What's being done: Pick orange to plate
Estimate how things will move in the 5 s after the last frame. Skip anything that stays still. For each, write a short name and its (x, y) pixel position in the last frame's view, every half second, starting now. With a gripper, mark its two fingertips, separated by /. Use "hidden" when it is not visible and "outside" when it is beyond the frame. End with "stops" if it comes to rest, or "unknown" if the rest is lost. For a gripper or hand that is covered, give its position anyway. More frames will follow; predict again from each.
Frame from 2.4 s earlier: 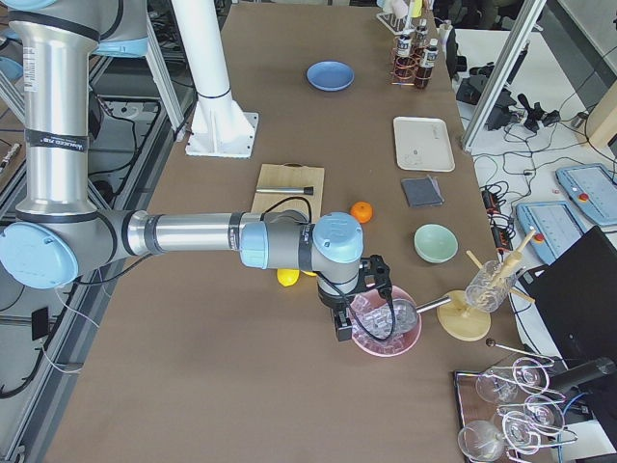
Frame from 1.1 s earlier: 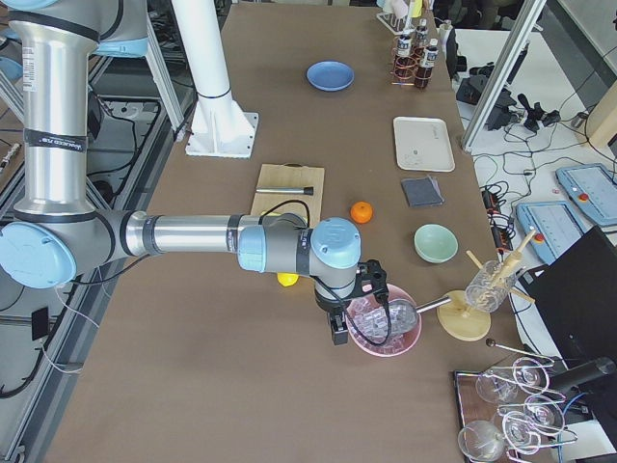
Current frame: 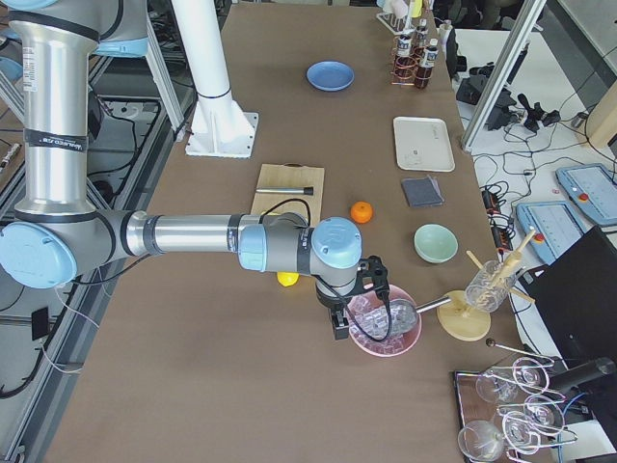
blue plate: (330, 75) (330, 75) (330, 75) (330, 75) (330, 75) (330, 75) (331, 75) (334, 75) (337, 81) (341, 101) (344, 122)
robot's left gripper: outside outside (358, 20)/(353, 26) (346, 49)/(342, 54) (339, 57)/(334, 62) (335, 62)/(331, 65) (333, 64)/(330, 67) (332, 65)/(332, 66) (346, 68)/(346, 68) (355, 87)/(355, 87) (347, 111)/(347, 111)
robot's right gripper: (330, 296)/(338, 332) (345, 281)/(352, 315) (354, 260)/(357, 291) (355, 253)/(358, 283) stops

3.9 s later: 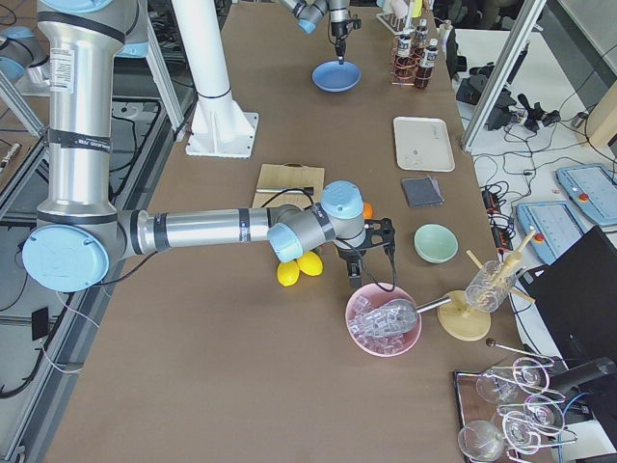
blue plate: (336, 75) (340, 96) (343, 116) (346, 133) stops
orange fruit: (362, 212) (362, 212) (362, 212) (362, 212) (362, 212) (362, 212) (362, 212) (362, 212) (363, 204) (366, 193) (365, 181)
robot's left gripper: (341, 66)/(340, 66) (356, 79)/(356, 79) (348, 105)/(348, 105) (347, 115)/(347, 115) (355, 86)/(352, 93) (362, 42)/(357, 49) (357, 2)/(351, 8) outside/(343, 5) stops
robot's right gripper: (355, 254)/(358, 283) (354, 254)/(357, 283) (354, 254)/(357, 283) (355, 252)/(358, 281) (368, 230)/(371, 257) (376, 197)/(377, 219) (373, 190)/(374, 211) (365, 196)/(367, 217) (360, 200)/(362, 220) (363, 201)/(364, 217) (367, 167)/(365, 181)

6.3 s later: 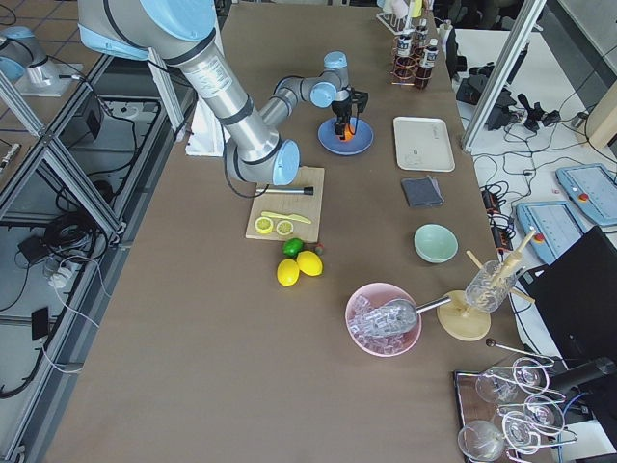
robot's right gripper: (347, 128)/(343, 140) (347, 128)/(343, 141) (370, 127)/(367, 143) (395, 163)/(398, 182) (384, 227)/(395, 252) (364, 279)/(374, 310) (341, 307)/(346, 341) (338, 311)/(342, 346) stops

